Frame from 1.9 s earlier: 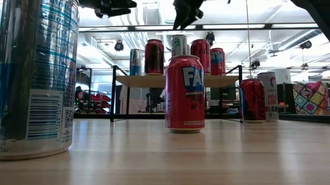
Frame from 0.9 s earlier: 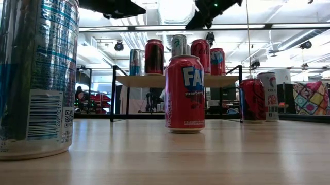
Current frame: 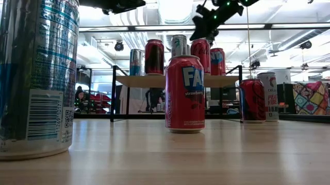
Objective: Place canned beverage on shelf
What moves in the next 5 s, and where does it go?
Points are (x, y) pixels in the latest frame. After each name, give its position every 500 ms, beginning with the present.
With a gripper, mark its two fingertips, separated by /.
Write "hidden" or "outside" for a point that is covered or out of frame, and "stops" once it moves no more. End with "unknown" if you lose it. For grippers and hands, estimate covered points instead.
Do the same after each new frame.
robot's right gripper: (189, 39)/(189, 39) (191, 41)/(191, 41) (185, 49)/(185, 49) (185, 50)/(185, 50) (183, 54)/(183, 54) (181, 53)/(181, 53) (184, 48)/(184, 48) (185, 26)/(185, 26) (186, 21)/(186, 21) (181, 33)/(181, 33) (181, 35)/(181, 35)

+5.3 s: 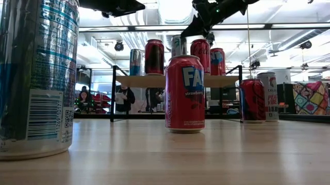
robot's left gripper: (135, 11)/(144, 8) (135, 10)/(144, 8) (135, 11)/(144, 9) (135, 11)/(144, 9) (135, 11)/(144, 9) (135, 11)/(144, 7) (143, 2)/outside outside (168, 5)/outside (188, 33)/(196, 18) (186, 60)/(195, 52)
robot's right gripper: (181, 36)/(181, 36) (182, 38)/(182, 38) (184, 34)/(184, 34) (179, 38)/(179, 38) (180, 38)/(180, 38) (197, 22)/(197, 22) (211, 19)/(211, 19) (226, 4)/(226, 4) (261, 8)/(261, 8) (275, 13)/(275, 13) (277, 26)/(277, 26)

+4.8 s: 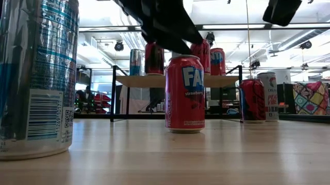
red strawberry Fanta can: (185, 94) (185, 94) (185, 94) (184, 81) (175, 28) (174, 17) (174, 18) (174, 18) (187, 21) (218, 28) (231, 39)
robot's left gripper: (189, 53)/(199, 44) (185, 62)/(193, 55) (189, 76)/(198, 75) (189, 70)/(196, 68) (178, 6)/outside (177, 1)/outside (178, 3)/outside (179, 0)/outside outside outside outside
robot's right gripper: (276, 19)/(276, 19) (276, 29)/(276, 29) (272, 27)/(272, 27) (255, 26)/(255, 26) (217, 15)/(217, 15) (201, 4)/(195, 16) (174, 5)/(169, 25) (166, 10)/(162, 22) (173, 17)/(173, 27) (208, 22)/(217, 29) (223, 42)/(234, 48)

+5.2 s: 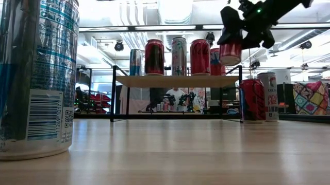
red strawberry Fanta can: (231, 45) (229, 49) (228, 54) (227, 55) stops
robot's left gripper: outside outside outside/(135, 1) (130, 2)/(135, 5) (127, 1)/(132, 6) (127, 2)/(132, 6) (127, 3)/(132, 7) (127, 4)/(132, 7) stops
robot's right gripper: (219, 44)/(232, 49) (218, 49)/(231, 53) (217, 54)/(231, 56) (217, 56)/(231, 57) (215, 61)/(233, 62) (215, 60)/(233, 61) (215, 60)/(233, 61) (215, 60)/(232, 61) (214, 60)/(232, 61) (213, 52)/(231, 54) (208, 39)/(225, 41)

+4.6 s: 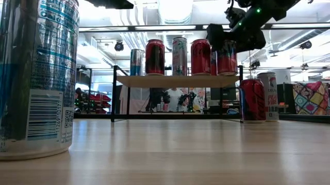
robot's left gripper: (127, 5)/(132, 7) (127, 6)/(132, 9) (131, 8)/(135, 5) (144, 4)/outside (155, 3)/outside (152, 7)/outside (152, 6)/outside (152, 6)/outside (152, 6)/outside (152, 6)/outside outside
robot's right gripper: (212, 51)/(230, 53) (207, 36)/(224, 37) (202, 21)/(218, 22) outside/(193, 5) (203, 14)/(204, 19) (220, 16)/(220, 17) (235, 45)/(235, 45) (233, 52)/(233, 52) (231, 52)/(231, 52) (231, 51)/(231, 51) (226, 36)/(226, 36)

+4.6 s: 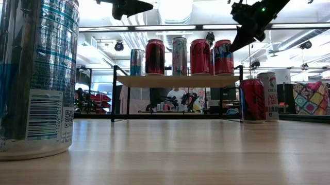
blue and silver Red Bull can: (37, 77) (37, 77) (37, 77) (37, 77) (37, 77) (37, 77) (37, 77) (37, 77) (37, 77) (38, 77) (65, 57)
robot's left gripper: (152, 6)/outside outside outside outside outside outside outside outside (70, 23)/outside (66, 59)/(46, 34) (78, 36)/(68, 26)
robot's right gripper: (230, 51)/(230, 51) (226, 33)/(226, 33) (231, 19)/(231, 19) (234, 10)/(234, 10) (232, 7)/(232, 7) (232, 7)/(232, 7) (228, 9)/(228, 9) (226, 19)/(226, 19) (223, 17)/(223, 17) (222, 12)/(222, 12) (222, 12)/(222, 12)

